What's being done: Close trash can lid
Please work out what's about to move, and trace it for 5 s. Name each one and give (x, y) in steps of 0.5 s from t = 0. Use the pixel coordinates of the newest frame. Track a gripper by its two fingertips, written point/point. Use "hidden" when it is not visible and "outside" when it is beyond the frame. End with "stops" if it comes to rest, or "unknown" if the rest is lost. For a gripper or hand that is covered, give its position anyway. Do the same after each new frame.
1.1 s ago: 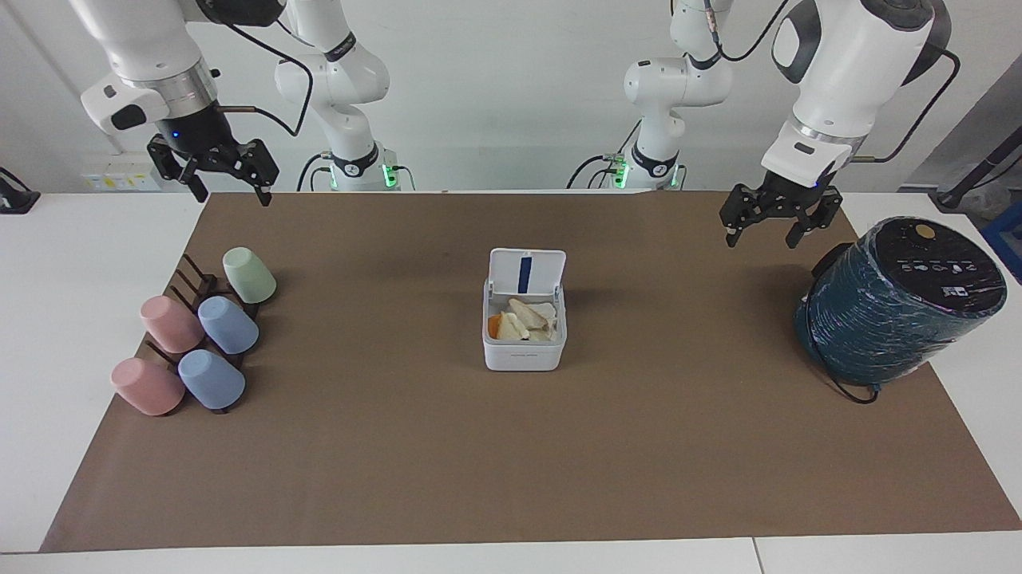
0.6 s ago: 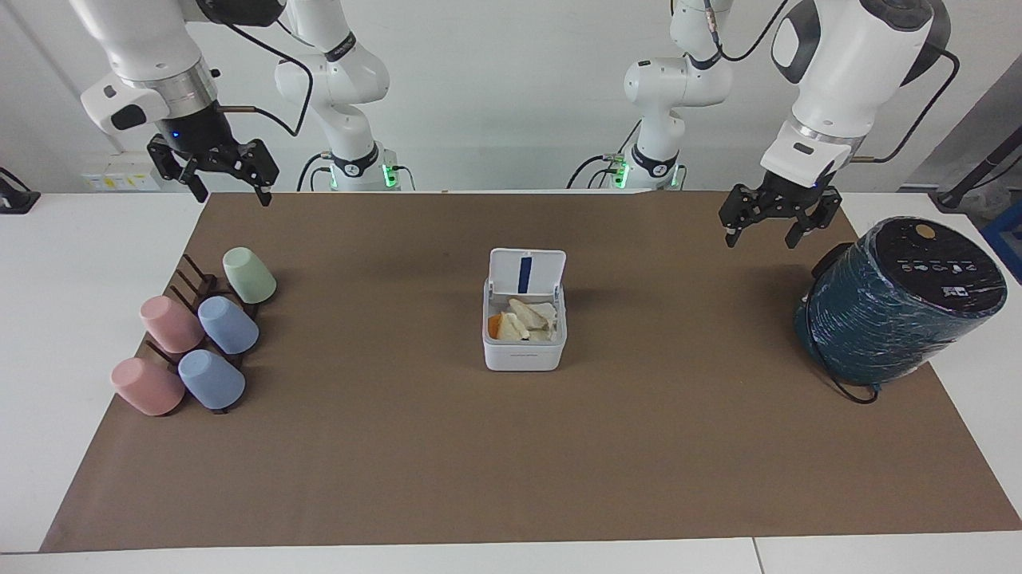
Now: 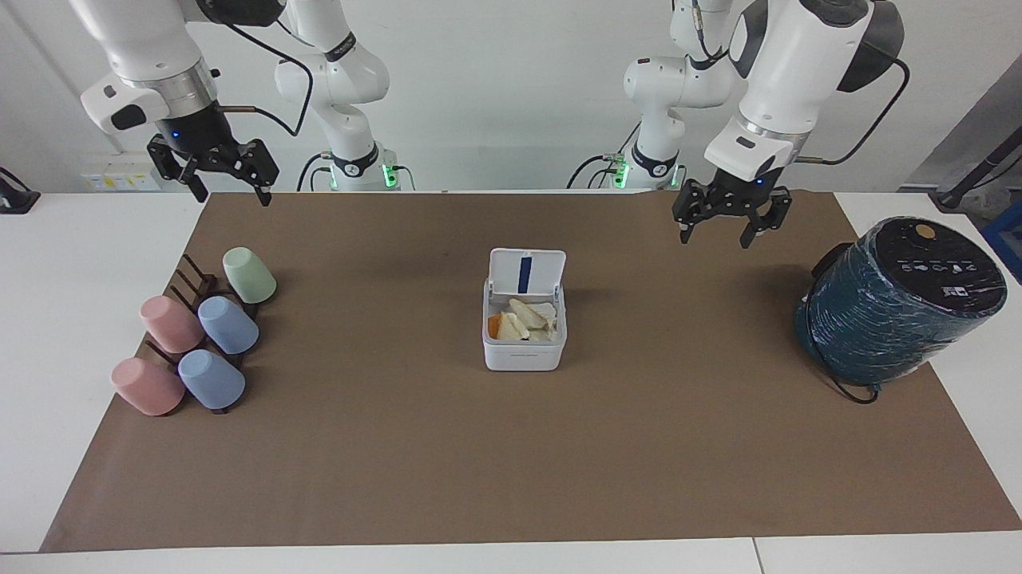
white trash can lid: (525, 271) (525, 271) (525, 271) (525, 271) (525, 284) (525, 290) (525, 296) (525, 302) stops
robot's left gripper: (688, 240)/(744, 244) (606, 230)/(651, 233) (565, 219)/(569, 220) (538, 245)/(539, 245) (539, 274)/(540, 274) (536, 294)/(536, 294) (534, 301)/(535, 301) (533, 311)/(533, 311) (531, 325)/(531, 325) stops

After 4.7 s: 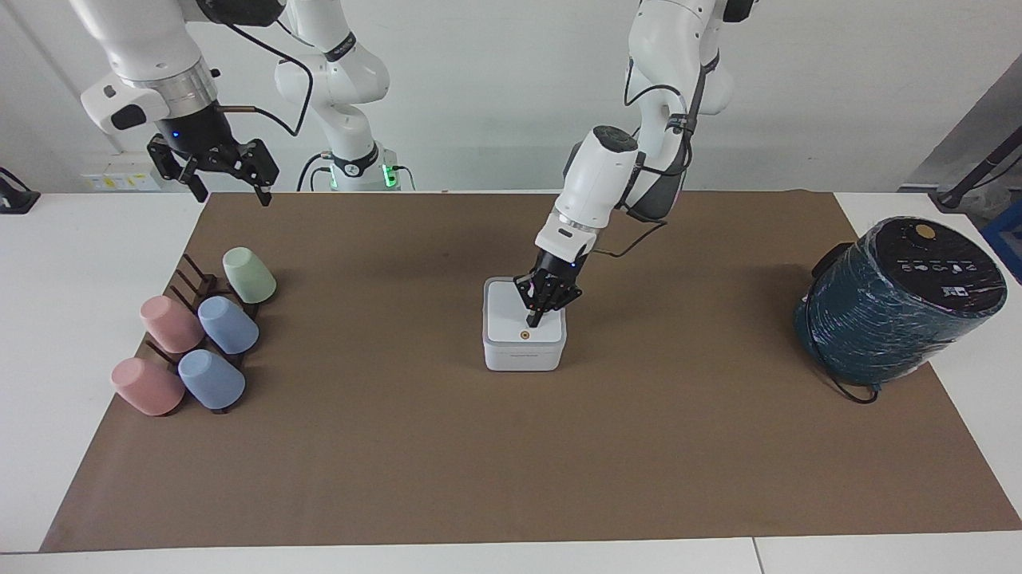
robot's left gripper: (531, 326)/(531, 326) (530, 327)/(531, 327) (533, 329)/(534, 329) (544, 325)/(545, 324) (605, 289)/(607, 289) (693, 262)/(699, 262) (743, 253)/(755, 253) (752, 236)/(800, 237) (755, 222)/(809, 223) (758, 221)/(813, 222) (780, 212)/(835, 212)

